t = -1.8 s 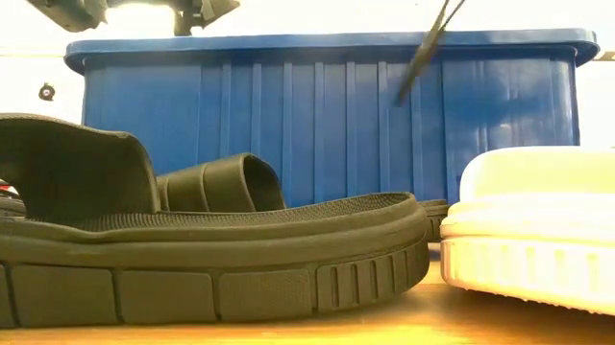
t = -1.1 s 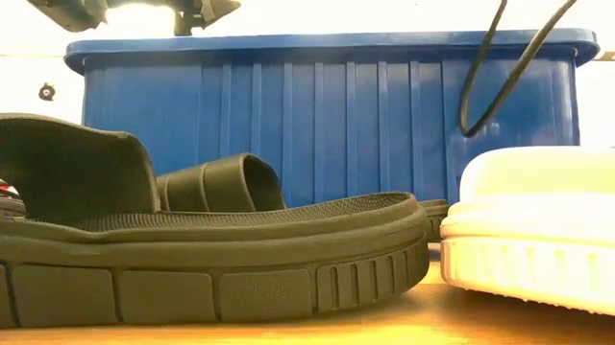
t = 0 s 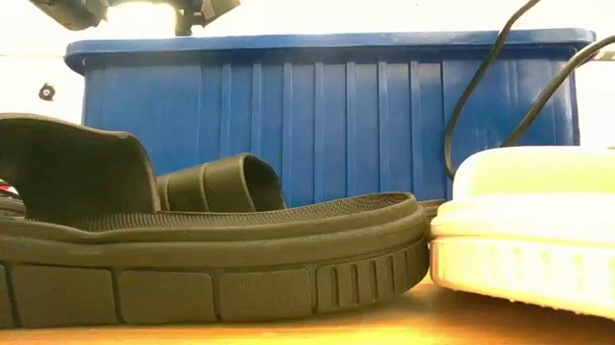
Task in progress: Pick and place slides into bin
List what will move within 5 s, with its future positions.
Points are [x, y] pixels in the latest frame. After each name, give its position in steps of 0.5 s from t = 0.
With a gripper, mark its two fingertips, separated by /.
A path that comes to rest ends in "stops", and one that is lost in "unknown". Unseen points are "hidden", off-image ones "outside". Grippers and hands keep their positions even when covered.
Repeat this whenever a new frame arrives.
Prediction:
black slide: hidden hidden hidden hidden [421, 4] [428, 21] hidden hidden hidden hidden hidden
right gripper: outside outside outside outside outside outside [408, 86]/[428, 86] [408, 105]/[428, 105] [408, 126]/[428, 126] [416, 133]/[435, 133] [418, 134]/[437, 134]

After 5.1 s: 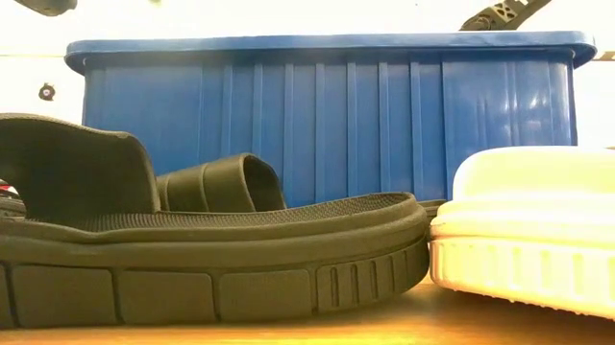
right gripper: [418, 134]/[437, 134] [408, 129]/[447, 129] [399, 115]/[442, 115] [394, 89]/[437, 89] [389, 62]/[432, 62] [451, 16]/[490, 10] outside outside outside outside outside

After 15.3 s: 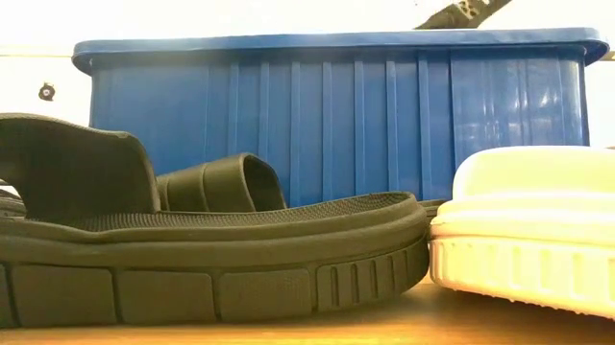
right gripper: [375, 129]/[394, 129] [389, 149]/[408, 149] [392, 152]/[411, 152] [394, 153]/[413, 153] [388, 150]/[416, 150] [381, 143]/[416, 143] [375, 134]/[413, 134] stops

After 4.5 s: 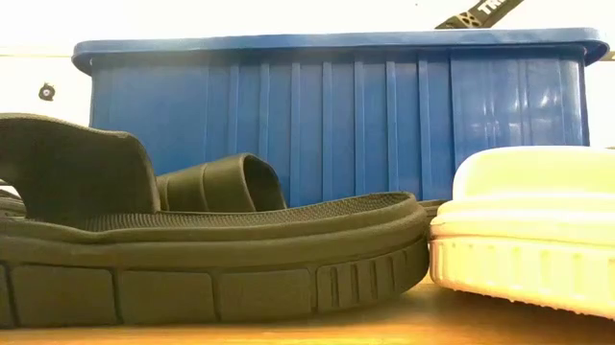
right gripper: [378, 137]/[416, 137] [378, 137]/[416, 137] [376, 134]/[414, 134] [376, 135]/[414, 135] [374, 130]/[413, 130] outside outside outside outside outside [576, 169]/[597, 168]

